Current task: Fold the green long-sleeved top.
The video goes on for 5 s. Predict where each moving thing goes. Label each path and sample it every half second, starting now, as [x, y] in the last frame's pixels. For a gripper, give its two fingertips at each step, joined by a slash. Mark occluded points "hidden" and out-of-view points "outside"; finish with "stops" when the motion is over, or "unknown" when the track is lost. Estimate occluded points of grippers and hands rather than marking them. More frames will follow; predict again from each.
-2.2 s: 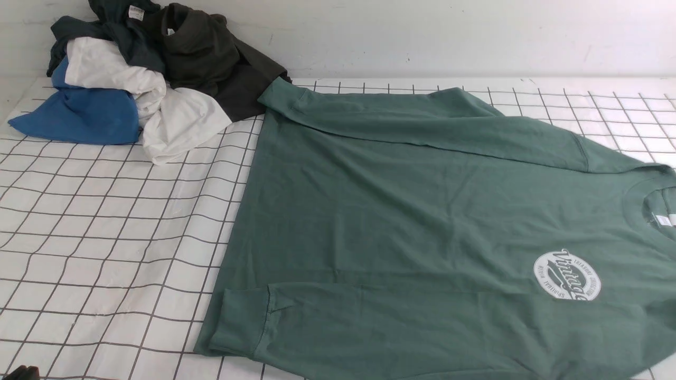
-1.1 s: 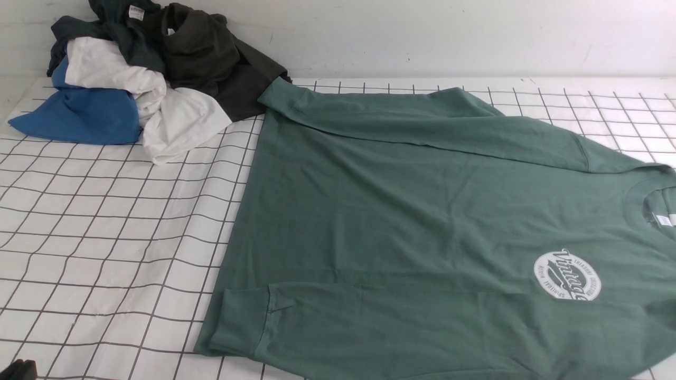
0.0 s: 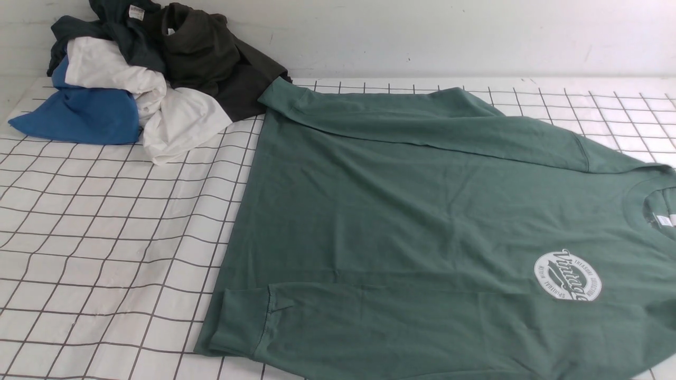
robot's left gripper: outside [130, 217]/[130, 217] [213, 297]/[240, 303] [241, 296]/[242, 296] [256, 131]/[256, 131] [275, 142]/[280, 144] [249, 103]/[281, 108] [245, 128]/[276, 132] [188, 93]/[226, 102] [171, 138]/[208, 150] [183, 112]/[221, 123]
robot's right gripper: outside outside [620, 312]/[620, 312] [592, 301]/[592, 301] [591, 294]/[591, 294] [591, 294]/[591, 294] [573, 285]/[573, 285] [372, 304]/[372, 304] [259, 352]/[274, 327] [203, 359]/[216, 330] [218, 351]/[218, 351]

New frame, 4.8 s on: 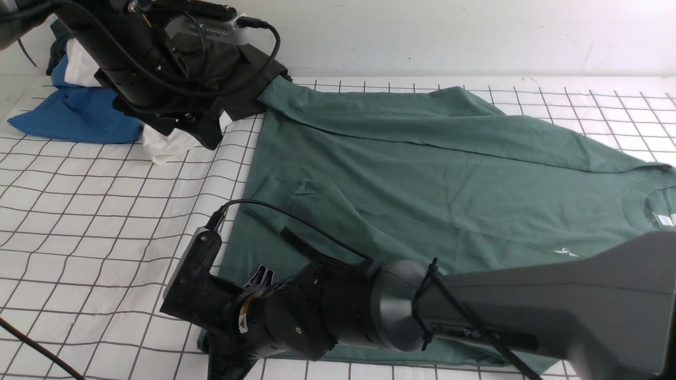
green long-sleeved top: [435, 233] [433, 242] [433, 245] [433, 246] [433, 247] [433, 254] stops
robot's left gripper: [175, 129]/[213, 141] [203, 102]/[241, 106] [250, 97]/[282, 96] [281, 119]/[301, 111] [301, 97]/[302, 97] [274, 123]/[274, 123] [304, 171]/[305, 172] [276, 239]/[285, 243] [267, 190]/[297, 206] [273, 279]/[274, 279] [240, 198]/[251, 202]
robot's right gripper: [209, 343]/[210, 341] outside outside/[262, 355] [298, 340]/[318, 313] [377, 289]/[398, 262] [601, 270]/[636, 254] [615, 263]/[651, 253] [603, 257]/[638, 248] [595, 248]/[630, 240] [594, 251]/[629, 242] [591, 252]/[626, 244]

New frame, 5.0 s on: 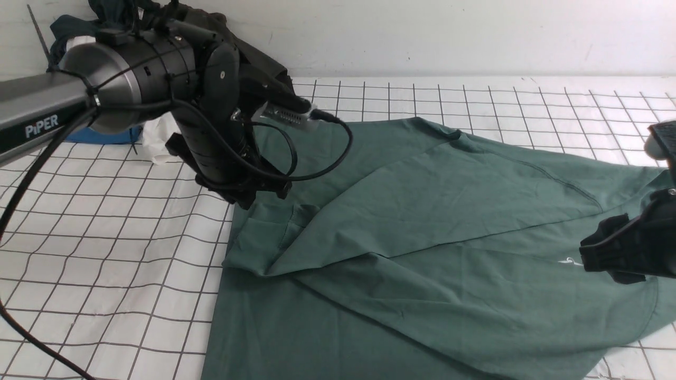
green long-sleeved top: [433, 259] [433, 259] [433, 259] [433, 259] [433, 259] [437, 252] [438, 245] [437, 239] [427, 228] [430, 195] [433, 193]
robot's left gripper: [240, 198]/[251, 202] [253, 229]/[263, 232] [226, 250]/[226, 250] [198, 228]/[223, 237] [207, 368]/outside outside [185, 308]/[185, 308] [182, 306]/[182, 306] [171, 284]/[171, 284] [207, 104]/[207, 104] [220, 107]/[241, 114]
robot's right gripper: [591, 252]/[626, 244] [589, 249]/[623, 241] [589, 249]/[623, 240] [584, 249]/[619, 240] [572, 252]/[604, 243] [551, 280]/[576, 266] [626, 354]/[647, 322] [631, 356]/[641, 319] [672, 290]/[673, 288] [609, 149]/[610, 148] [576, 153]/[594, 145]

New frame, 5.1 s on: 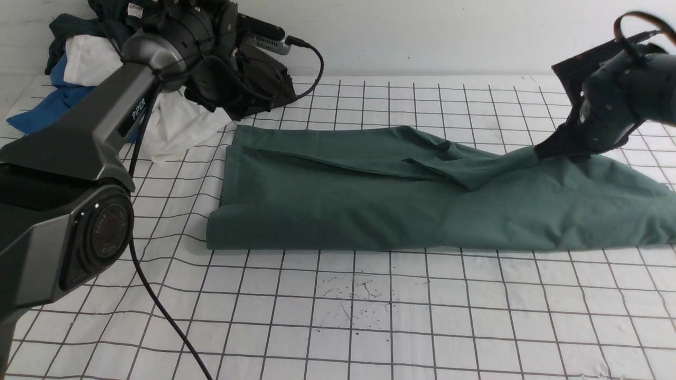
green long-sleeved top: [433, 194] [433, 193] [433, 192] [433, 192] [433, 192] [433, 192] [433, 192] [438, 193] [478, 199] [415, 193] [407, 197]
robot's left gripper: [221, 107]/[243, 114] [315, 166]/[320, 168] [315, 180]/[318, 181] [315, 177]/[318, 178] [286, 152]/[289, 154] outside [88, 86]/[93, 90] [26, 229]/[31, 233] [46, 310]/[51, 313] [89, 269]/[95, 272] [84, 282]/[89, 284]
robot's right gripper: [568, 158]/[584, 151] [475, 176]/[475, 176] [484, 108]/[484, 108] [394, 154]/[394, 154] [474, 77]/[474, 77] outside [670, 221]/outside [664, 233]/[670, 235] outside [367, 96]/[370, 96] [291, 109]/[313, 103]

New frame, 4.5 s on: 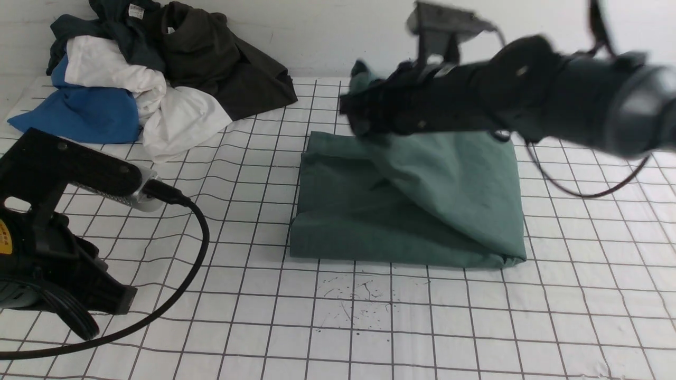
robot's left gripper: [89, 271]/[95, 273] [84, 282]/[89, 284] [91, 286]/[97, 288] [11, 220]/[19, 223] outside/[0, 317] [2, 325]/[10, 328] stops
robot's right gripper: [352, 113]/[355, 113] [290, 104]/[312, 99] [290, 210]/[291, 210] [337, 155]/[337, 155] [362, 165]/[362, 165] [586, 67]/[586, 67] outside [666, 337]/[666, 337] outside outside outside

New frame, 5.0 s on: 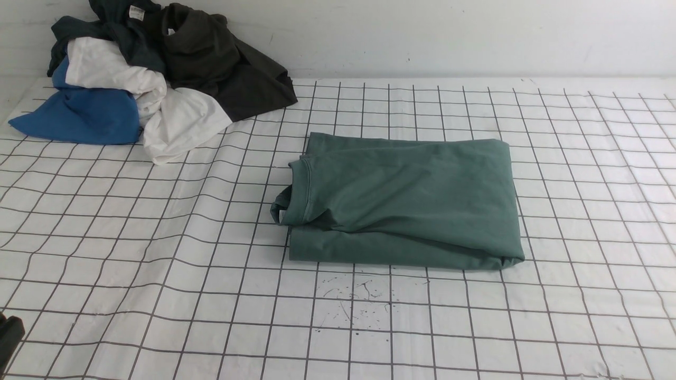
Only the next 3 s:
robot's left gripper: [5, 326]/[13, 329] [7, 355]/[15, 356] outside stops

